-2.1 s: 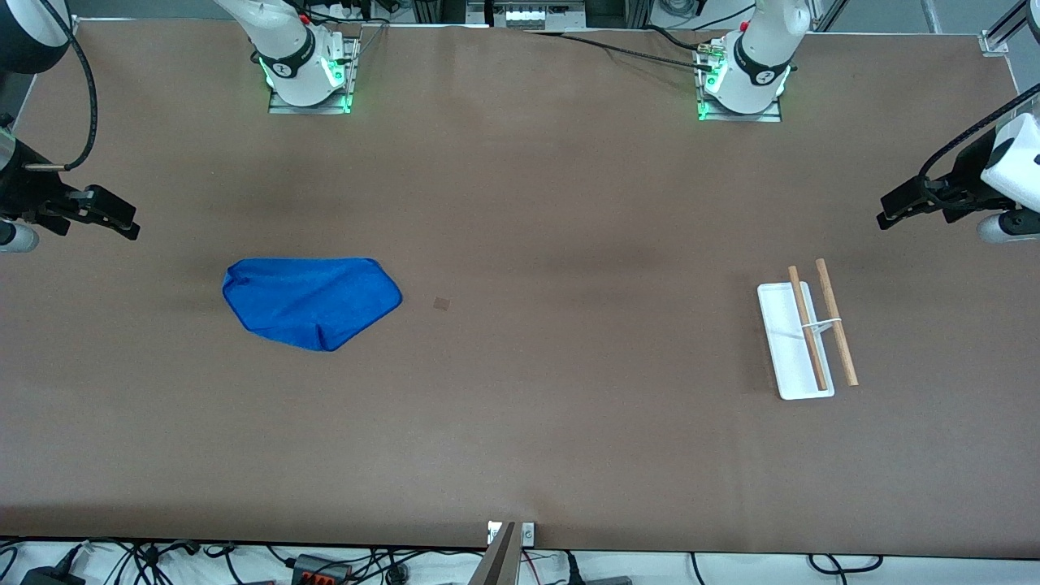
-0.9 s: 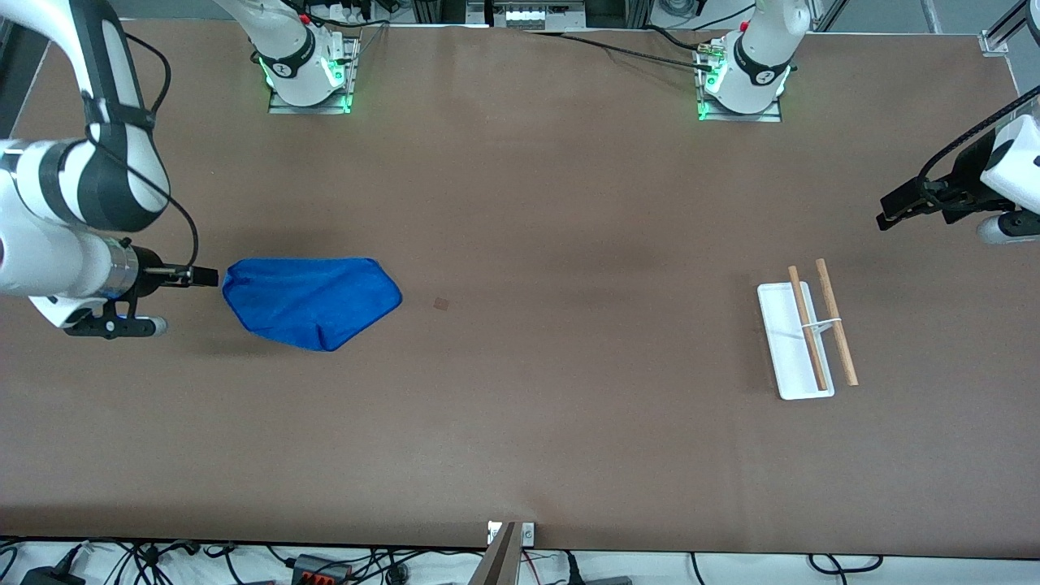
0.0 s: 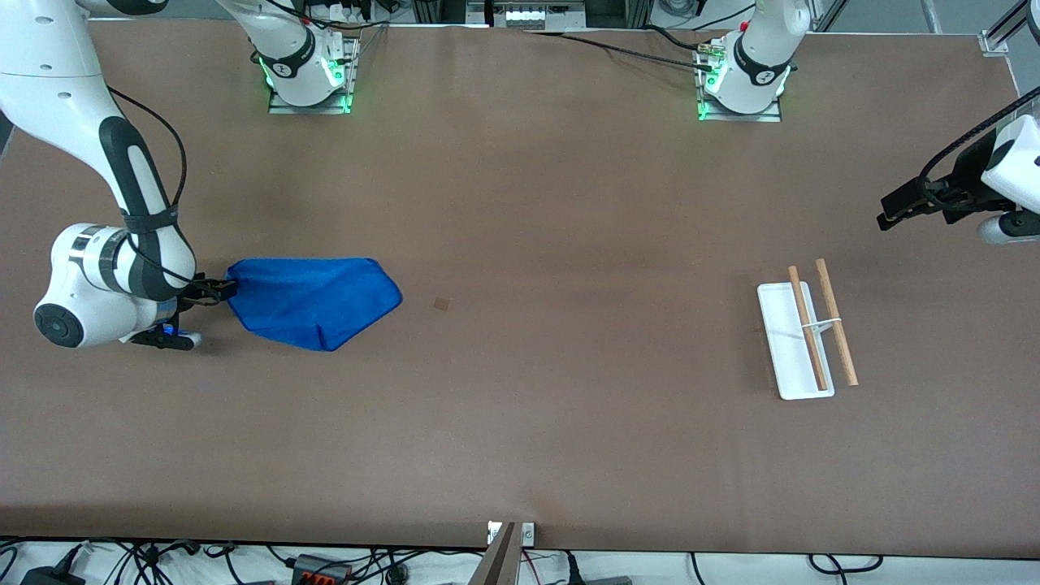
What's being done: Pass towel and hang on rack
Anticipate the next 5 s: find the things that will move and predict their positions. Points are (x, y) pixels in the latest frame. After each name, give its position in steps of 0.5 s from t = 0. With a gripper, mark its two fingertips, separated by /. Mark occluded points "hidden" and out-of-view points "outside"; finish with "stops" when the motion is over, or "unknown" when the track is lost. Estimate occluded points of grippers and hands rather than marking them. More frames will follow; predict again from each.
blue towel: (312, 301) (312, 301) (310, 301) (310, 301) (355, 304) (446, 311) (579, 262) (613, 254) (644, 255) (640, 258) (635, 261)
robot's left gripper: (882, 224)/(942, 219) (882, 224)/(942, 219) (882, 224)/(942, 219) (882, 224)/(942, 219) (880, 220)/(940, 215) (875, 222)/(933, 216) (850, 237)/(905, 238) (798, 265)/(833, 310) (736, 266)/(743, 320) (684, 273)/(687, 323) (642, 264)/(644, 309)
robot's right gripper: (201, 277)/(233, 281) (212, 276)/(233, 279) (218, 276)/(231, 278) (227, 278)/(228, 278) (263, 279)/(264, 278) (424, 249)/(425, 248) (567, 202)/(568, 201) (636, 176)/(636, 175) (661, 188)/(662, 187) (667, 195)/(668, 194) (668, 194)/(669, 193)

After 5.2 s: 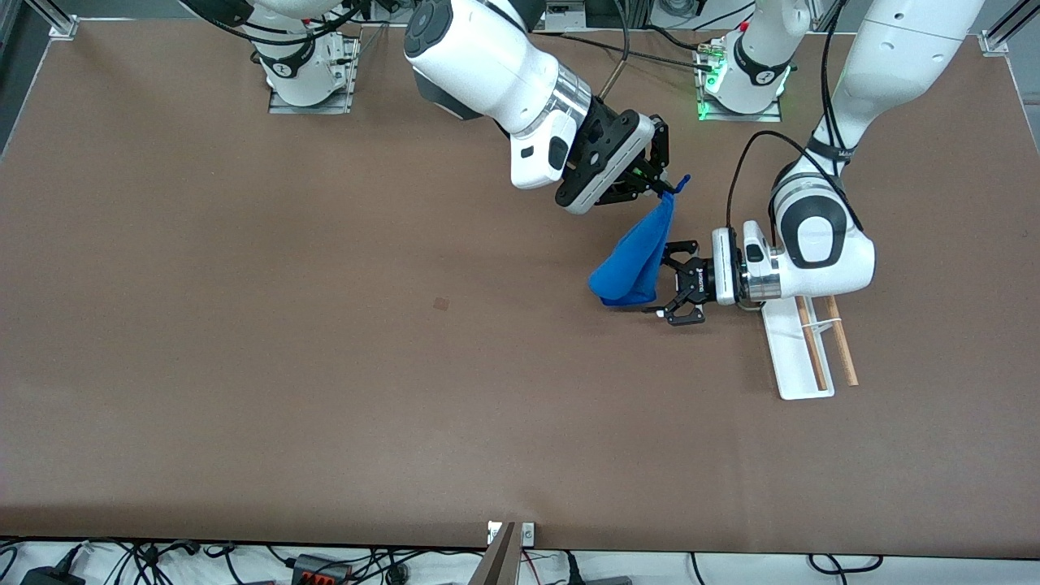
blue towel: (634, 262) (641, 265) (648, 275) (690, 294) (743, 315) (808, 320) (819, 320) (817, 321) (812, 323) stops
robot's left gripper: (640, 266)/(642, 309) (633, 282)/(635, 300) (644, 307)/(644, 308) (676, 312)/(676, 313) (754, 323)/(754, 324) (846, 325)/(846, 326) (868, 324)/(868, 325) (866, 328)/(866, 329) (866, 335)/(867, 336) (867, 329)/(876, 351) (911, 319)/(931, 366)
robot's right gripper: (669, 193)/(670, 192) (669, 193)/(670, 193) (669, 195)/(669, 194) (585, 255)/(618, 229) (392, 310)/(446, 290) (269, 327)/(328, 320) (151, 307)/(213, 317) (41, 271)/(108, 283) (8, 247)/(78, 253) (37, 242)/(103, 247) (50, 229)/(115, 234)

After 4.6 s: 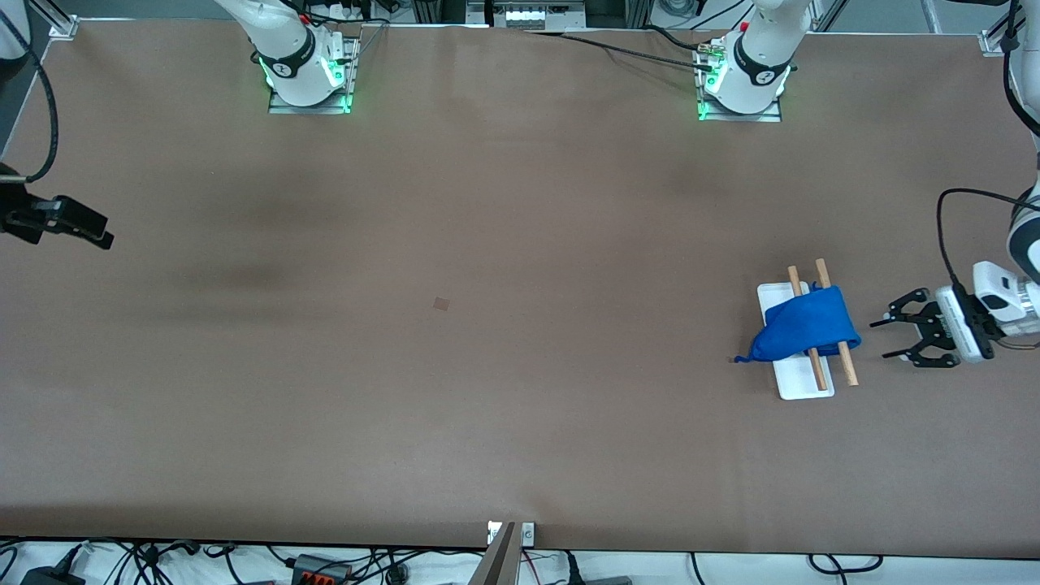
robot's left gripper: (872, 328)/(884, 355) (917, 318)/(937, 365) (935, 300)/(958, 345) (935, 285)/(964, 316) (923, 261)/(966, 288) (920, 252)/(966, 280) (906, 252)/(967, 272) (873, 203)/(934, 205) (875, 204)/(936, 204) (874, 204)/(935, 203) (873, 185)/(933, 184)
robot's right gripper: (41, 238)/(107, 243) (49, 228)/(114, 233) (46, 227)/(112, 231) (48, 223)/(115, 226) (47, 217)/(114, 220) (43, 210)/(111, 213) stops

